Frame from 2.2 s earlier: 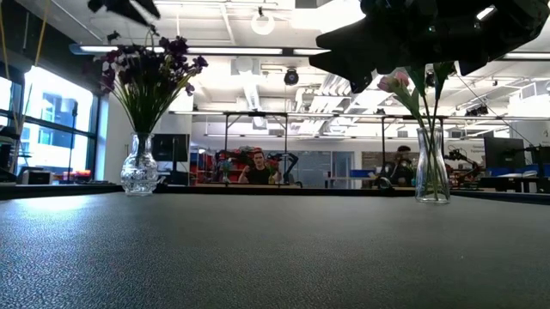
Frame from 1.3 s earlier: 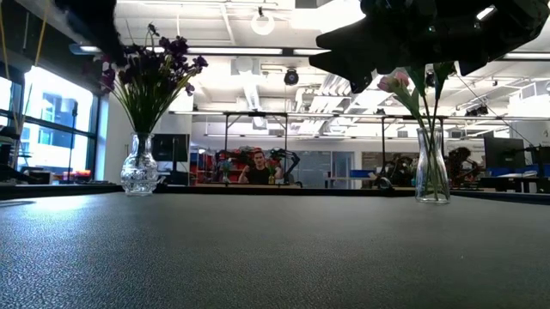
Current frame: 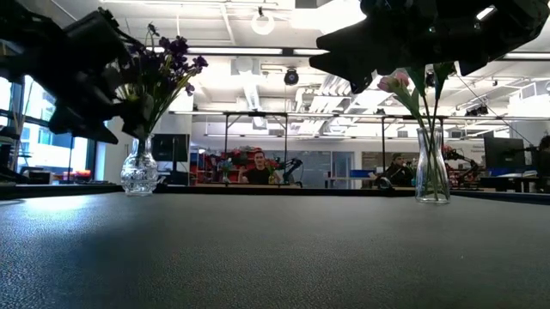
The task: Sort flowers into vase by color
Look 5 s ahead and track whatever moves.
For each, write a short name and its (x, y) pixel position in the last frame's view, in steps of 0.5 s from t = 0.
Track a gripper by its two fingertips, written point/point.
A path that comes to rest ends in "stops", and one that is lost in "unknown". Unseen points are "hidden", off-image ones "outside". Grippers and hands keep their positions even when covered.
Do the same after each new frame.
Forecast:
round textured glass vase: (140, 168) (140, 168) (144, 168) (149, 168) (154, 168) (160, 168) (162, 168) (162, 168) (162, 168) (164, 168) (169, 167)
purple flower bouquet: (149, 88) (150, 88) (154, 88) (161, 89) (165, 89) (171, 89) (173, 88) (173, 88) (173, 88) (176, 88) (183, 88)
left gripper: (117, 142)/(145, 139) (124, 144)/(151, 141) (134, 148)/(161, 146) (141, 151)/(169, 150) (146, 152)/(168, 152) (153, 152)/(168, 152) (157, 146)/(169, 144) (159, 142)/(171, 139) (161, 146)/(173, 142) (168, 148)/(178, 143) (179, 145)/(186, 140)

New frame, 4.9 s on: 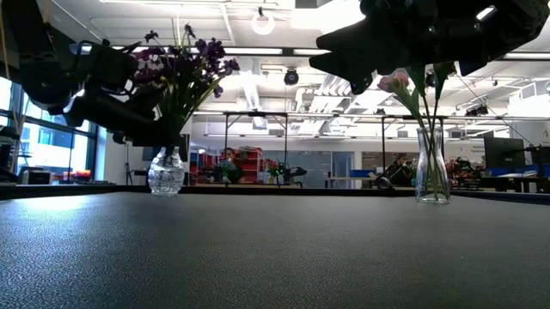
round textured glass vase: (168, 168) (187, 152) (201, 158) (202, 169) (201, 170) (199, 170) (196, 170) stops
purple flower bouquet: (180, 88) (191, 71) (206, 77) (211, 89) (210, 88) (208, 88) (206, 88) (204, 87) stops
left gripper: (177, 146)/(185, 142) (195, 128)/(201, 125) (208, 136)/(215, 133) (211, 151)/(219, 147) (210, 155)/(217, 149) (209, 157)/(211, 147) (209, 159)/(204, 145) (204, 162)/(196, 143) (193, 169)/(189, 143) (183, 181)/(186, 150) (187, 191)/(191, 158)

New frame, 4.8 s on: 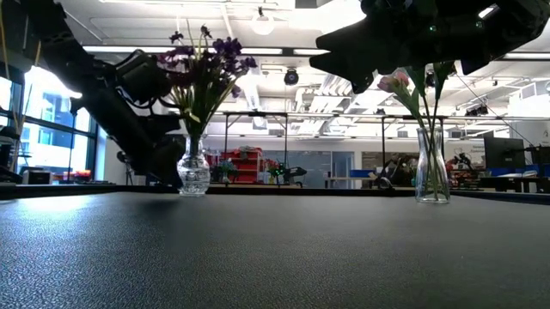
purple flower bouquet: (201, 87) (202, 88) (199, 92) (198, 93) (192, 93) (189, 92) stops
left gripper: (182, 187)/(186, 153) (195, 197)/(198, 165) (202, 197)/(208, 172) (202, 197)/(211, 174) (209, 182)/(207, 157) (212, 169)/(203, 138) (211, 157)/(201, 129) (209, 144)/(201, 125) (207, 130)/(200, 122) stops
right gripper: (309, 61)/(316, 42) (309, 61)/(316, 42) (309, 61)/(316, 42) (309, 61)/(316, 42) (309, 61)/(316, 42) (309, 61)/(316, 42) (340, 77)/(350, 62) (391, 104)/(408, 96) (443, 131)/(465, 129) (432, 140)/(458, 140) (413, 145)/(440, 145)

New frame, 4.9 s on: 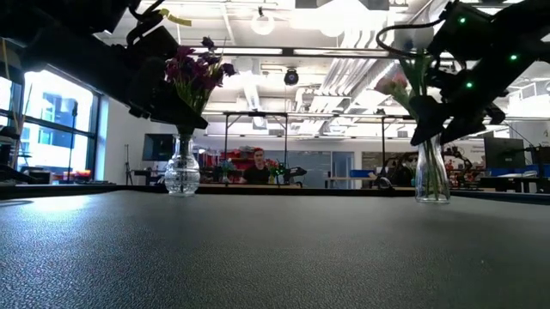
smooth tapered glass vase: (432, 167) (431, 167) (393, 142) (382, 167) (389, 167) (397, 167) (402, 167) stops
pastel tulip bunch: (416, 101) (414, 102) (376, 78) (359, 109) (372, 108) (386, 106) (391, 107) (384, 112) stops
right gripper: (412, 144)/(441, 144) (418, 150)/(438, 147) (382, 123)/(392, 121) (370, 151)/(378, 149) (379, 151)/(391, 150) (388, 151)/(405, 152) (392, 152)/(411, 154) (389, 153)/(407, 154) (390, 159)/(407, 160) (392, 164)/(409, 166) (400, 169)/(419, 173)

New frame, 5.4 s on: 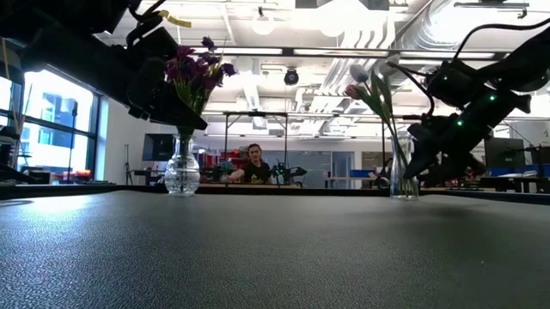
left gripper: (207, 128)/(200, 122) (212, 90)/(208, 83) (217, 52)/(216, 44) (201, 43)/(200, 36) (182, 39)/(181, 33) (174, 30)/(173, 24) (165, 35)/(163, 29) (148, 49)/(147, 42) (138, 58)/(137, 52) (133, 62)/(132, 56) (133, 66)/(132, 59)
right gripper: (404, 178)/(423, 186) (400, 146)/(413, 143) (395, 114)/(403, 100) (422, 81)/(434, 66) (448, 51)/(464, 37) (442, 42)/(454, 26) (448, 48)/(462, 33) (455, 50)/(470, 37) (453, 56)/(468, 44) (448, 64)/(462, 53) (446, 69)/(459, 58)

